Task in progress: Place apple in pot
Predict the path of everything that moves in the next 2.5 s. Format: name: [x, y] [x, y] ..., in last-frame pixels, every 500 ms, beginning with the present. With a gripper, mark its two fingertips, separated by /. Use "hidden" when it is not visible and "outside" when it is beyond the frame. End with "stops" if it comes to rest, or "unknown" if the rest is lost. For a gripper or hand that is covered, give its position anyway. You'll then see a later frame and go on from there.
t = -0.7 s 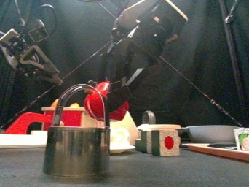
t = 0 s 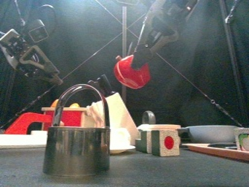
red toy apple: [132, 72] [141, 89] [150, 106] [157, 119] hidden hidden
right gripper: [134, 69]/[130, 66] [141, 87]/[140, 84] [148, 104]/[150, 102] [153, 119]/[158, 117] [151, 124]/[159, 122] [150, 126]/[160, 125]

